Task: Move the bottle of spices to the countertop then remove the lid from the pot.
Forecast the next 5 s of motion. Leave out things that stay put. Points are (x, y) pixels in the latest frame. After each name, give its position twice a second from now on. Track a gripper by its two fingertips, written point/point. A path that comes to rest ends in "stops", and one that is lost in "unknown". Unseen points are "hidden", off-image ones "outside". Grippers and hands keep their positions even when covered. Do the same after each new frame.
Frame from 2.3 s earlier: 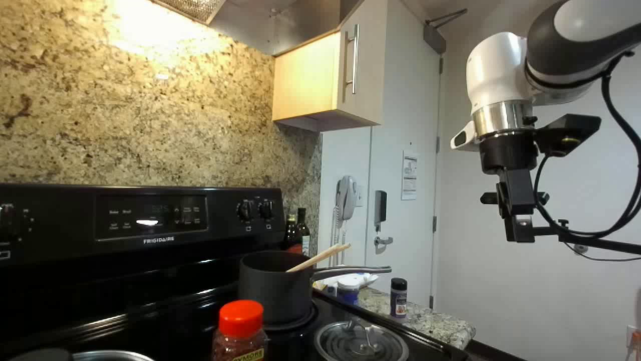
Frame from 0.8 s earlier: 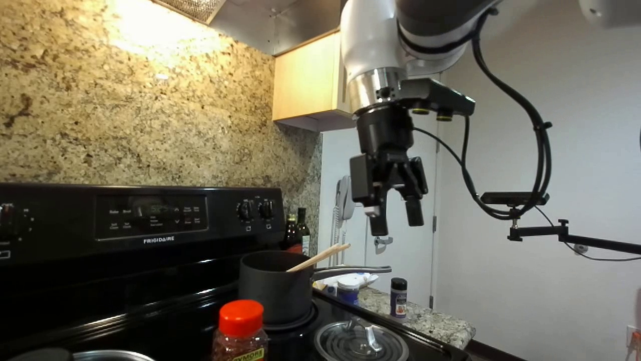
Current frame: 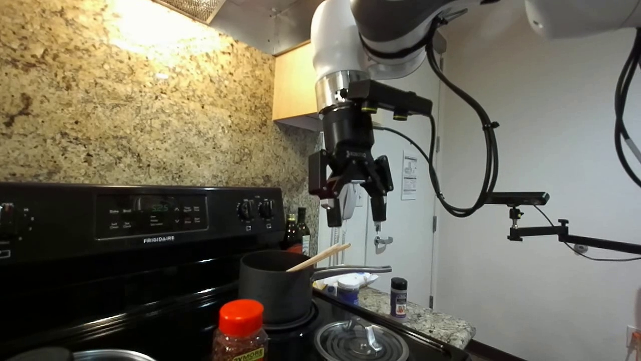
spice bottle with red cap: (239, 349) (239, 349) (239, 349) (239, 349) (239, 349) (239, 349) (239, 349) (242, 341) (248, 325) (301, 273) (352, 259)
gripper: (379, 222)/(337, 228) (344, 238)/(300, 245) (300, 270)/(248, 285) (269, 294)/(210, 313) (260, 301)/(198, 316) (266, 304)/(202, 322) (274, 306)/(217, 328) (266, 314)/(227, 329) (274, 280)/(237, 291) (324, 224)/(293, 227) (375, 223)/(349, 223)

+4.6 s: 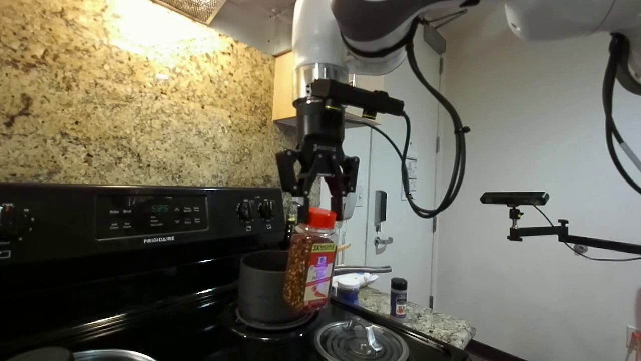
spice bottle with red cap: (311, 263) (361, 259) (390, 269) (399, 262) (410, 264) (419, 281) (419, 297) (417, 305) stops
gripper: (336, 220)/(307, 223) (383, 226)/(357, 227) (409, 239)/(386, 239) (412, 236)/(389, 238) (424, 233)/(405, 238) (431, 251)/(416, 257) (426, 267)/(415, 275) (423, 280)/(411, 288) (425, 277)/(413, 285) (423, 274)/(406, 282) (422, 241)/(399, 244)

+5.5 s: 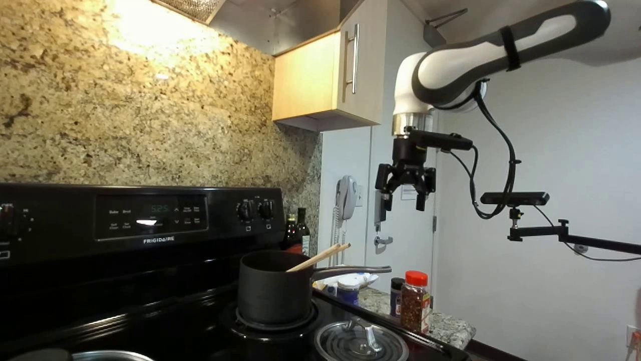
gripper: (419, 210)/(388, 211) (377, 190)/(339, 190) (344, 191)/(301, 195) (341, 189)/(298, 191) (297, 189)/(258, 193) (251, 211)/(214, 224) (191, 237)/(161, 258) (167, 251)/(148, 274) (118, 255)/(87, 280) (60, 321)/outside outside

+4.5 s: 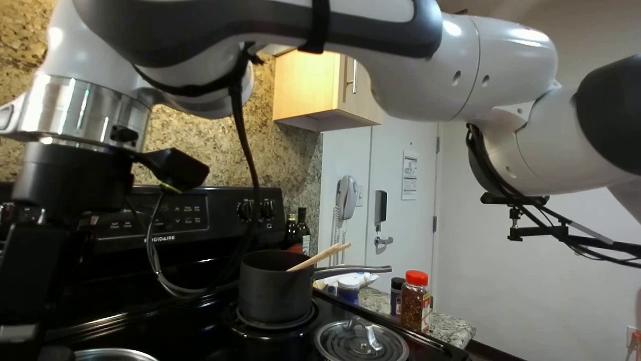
glass lid with steel rim and black knob: (72, 359) (72, 359) (72, 358) (72, 358) (76, 354) (72, 332) (83, 282) (112, 251) (123, 242) (139, 238) (161, 250)
gripper: (57, 325)/outside outside outside outside outside (67, 298)/(67, 316) (87, 237)/(85, 248) (136, 200)/(131, 206) (140, 212)/(134, 218) (152, 214)/(147, 220) (173, 223)/(167, 226)

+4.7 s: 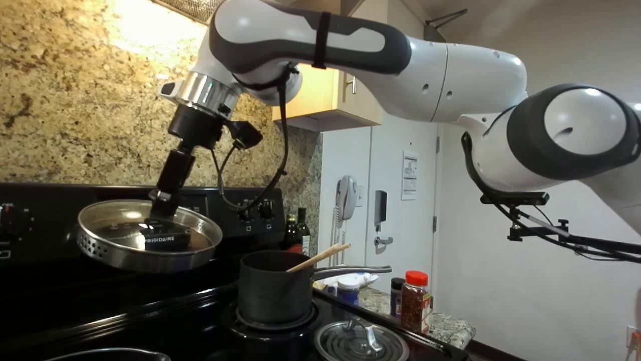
glass lid with steel rim and black knob: (150, 235) (170, 263) (187, 288) (199, 298) (224, 322) (248, 346) (267, 355) (268, 358) (262, 359) (257, 358) (256, 358)
gripper: (164, 210)/(158, 215) (181, 241)/(174, 244) (202, 263)/(193, 269) (208, 272)/(200, 280) (225, 305)/(218, 315) (251, 333)/(244, 346) (275, 342)/(269, 356) (271, 356)/outside (260, 357)/outside (249, 332)/(238, 356) (257, 264)/(239, 277)

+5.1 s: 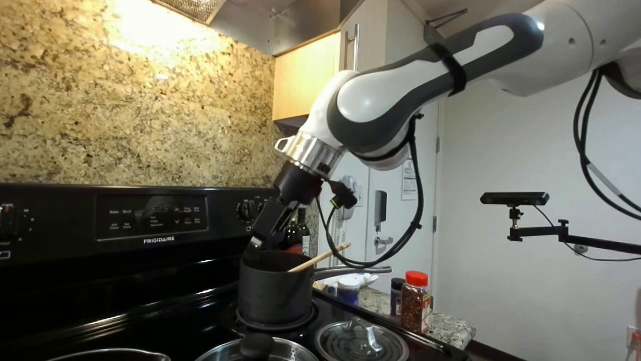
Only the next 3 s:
gripper: (266, 249)/(249, 259) (327, 219)/(317, 224) (331, 200)/(319, 203) (355, 211)/(341, 218) (398, 227)/(389, 238) (414, 246)/(404, 259) (420, 261)/(410, 274)

